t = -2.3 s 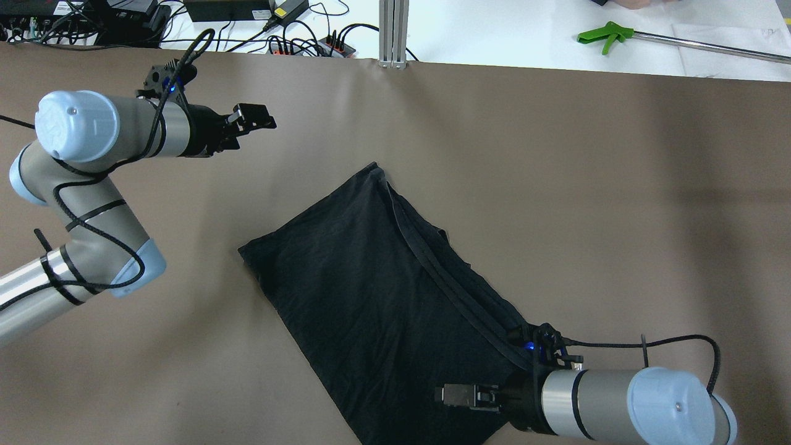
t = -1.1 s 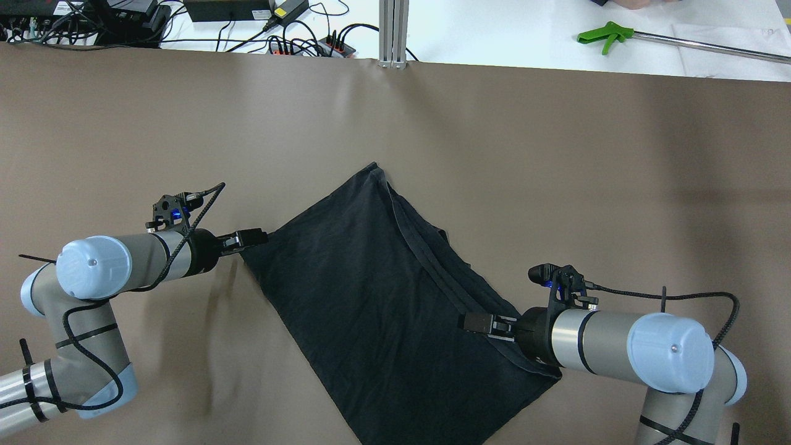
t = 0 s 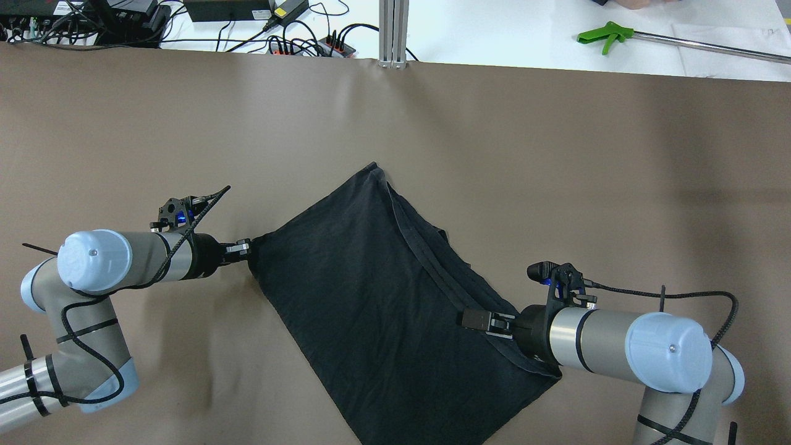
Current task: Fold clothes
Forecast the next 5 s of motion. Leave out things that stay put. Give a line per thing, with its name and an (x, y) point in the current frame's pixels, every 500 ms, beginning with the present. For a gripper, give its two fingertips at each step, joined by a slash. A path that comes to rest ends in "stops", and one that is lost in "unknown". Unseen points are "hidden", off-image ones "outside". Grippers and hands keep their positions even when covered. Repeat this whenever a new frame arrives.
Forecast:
black T-shirt: (393, 321) (387, 301) (379, 269) (372, 246) stops
robot's left gripper: (254, 253)/(256, 252) (262, 211)/(263, 210) (295, 136)/(296, 136) (321, 105)/(322, 104) (315, 99)/(336, 92) (290, 94)/(329, 82) (266, 111)/(304, 100) (257, 112)/(296, 102) stops
robot's right gripper: (459, 318)/(497, 327) (459, 318)/(498, 327) (462, 313)/(500, 323) (464, 309)/(503, 319) (466, 302)/(506, 309) (455, 246)/(500, 250) (431, 188)/(474, 189) (418, 157)/(458, 157) (425, 158)/(464, 155) (432, 159)/(470, 155) (468, 161)/(505, 154)

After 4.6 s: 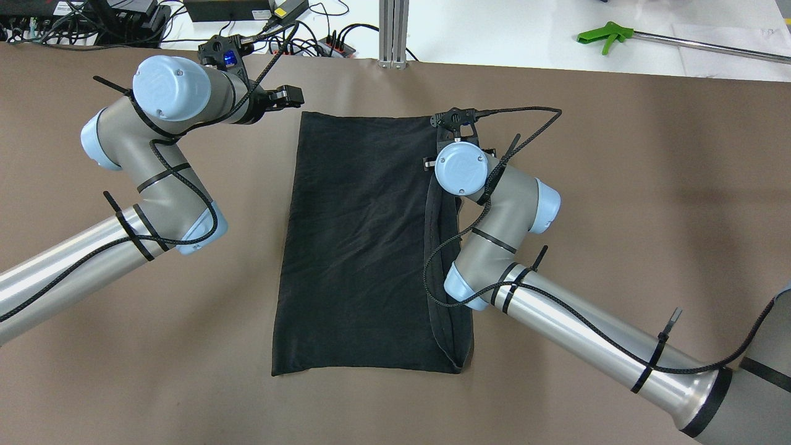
robot's left gripper: (258, 112)/(297, 102) (259, 111)/(298, 101) (259, 111)/(298, 101) (259, 111)/(298, 101) (261, 112)/(300, 102) (266, 111)/(305, 101) (268, 111)/(308, 101) (271, 111)/(310, 100) (273, 110)/(312, 100) (278, 114)/(317, 104) (279, 114)/(319, 104)
robot's right gripper: (440, 160)/(477, 155) (477, 158)/(515, 150) (460, 156)/(500, 153) (432, 186)/(472, 185) (427, 206)/(466, 205) (446, 215)/(486, 212) (474, 227)/(515, 223) (455, 218)/(497, 216) (430, 235)/(472, 234) (445, 249)/(486, 246) (470, 259)/(511, 254)

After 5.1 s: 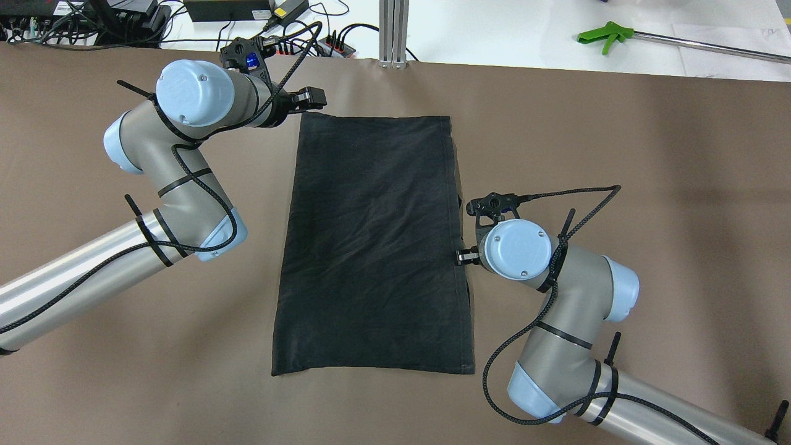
robot's left gripper: (280, 114)/(319, 104) (282, 115)/(321, 104) (283, 113)/(322, 102) (280, 113)/(320, 102) (279, 113)/(319, 103) (280, 114)/(320, 104) (282, 117)/(321, 107) (281, 118)/(321, 108) (284, 131)/(323, 116) (284, 221)/(318, 196) (277, 304)/(305, 281)
robot's right gripper: (470, 257)/(511, 251) (450, 234)/(496, 237) (417, 281)/(458, 295) (415, 328)/(455, 342) (418, 335)/(457, 347) (421, 336)/(460, 348) (410, 330)/(441, 340) (413, 327)/(419, 329) (411, 325)/(415, 326) (410, 316)/(413, 317) (410, 314)/(414, 315)

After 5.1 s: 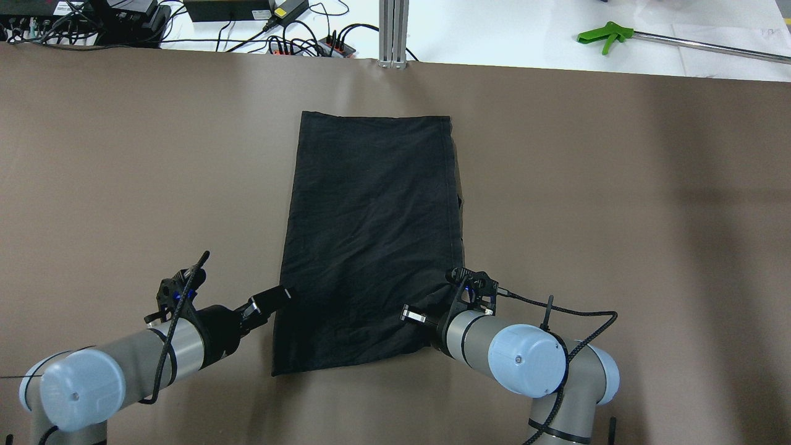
black T-shirt: (372, 241) (372, 241) (372, 241) (372, 241) (373, 244) (378, 259) (385, 289) (391, 296) (393, 264) (396, 244) (400, 235)
robot's left gripper: (266, 315)/(295, 293) (255, 342)/(286, 323) (259, 365)/(291, 349) (270, 377)/(295, 365) (290, 372)/(291, 371) (290, 355)/(291, 355) (303, 377)/(303, 377) (315, 367)/(315, 367) (329, 257)/(329, 257) (326, 198)/(326, 198) (321, 189)/(321, 189)
robot's right gripper: (410, 314)/(414, 315) (410, 314)/(413, 316) (410, 314)/(414, 315) (410, 314)/(413, 316) (409, 316)/(413, 318) (406, 323)/(410, 324) (418, 378)/(422, 379) (430, 373)/(435, 374) (439, 294)/(443, 295) (444, 241)/(448, 243) (442, 210)/(446, 211)

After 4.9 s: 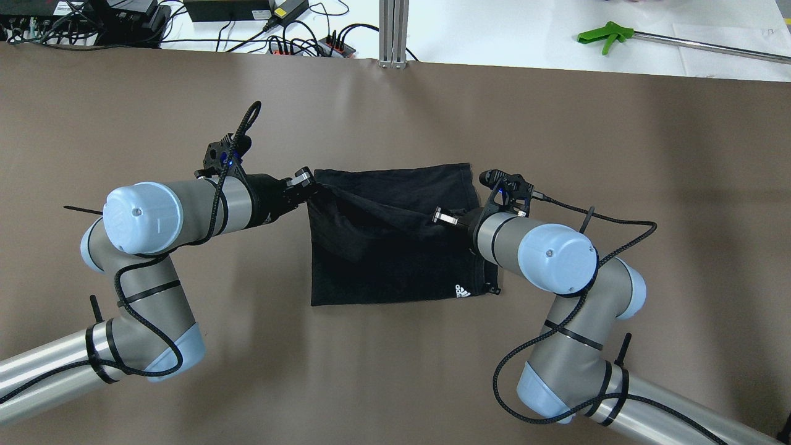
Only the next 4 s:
robot's left gripper: (322, 189)/(322, 189) (327, 189)/(328, 188) (312, 183)/(338, 164) (279, 155)/(310, 133) (269, 148)/(301, 127) (262, 140)/(295, 120) (254, 128)/(287, 108) (129, 53)/(171, 45) outside/(12, 33)
robot's right gripper: (443, 216)/(446, 218) (436, 198)/(446, 202) (430, 186)/(462, 199) (414, 206)/(452, 220) (411, 224)/(451, 230) (435, 182)/(474, 182) (487, 123)/(527, 120) (620, 105)/(662, 88) outside

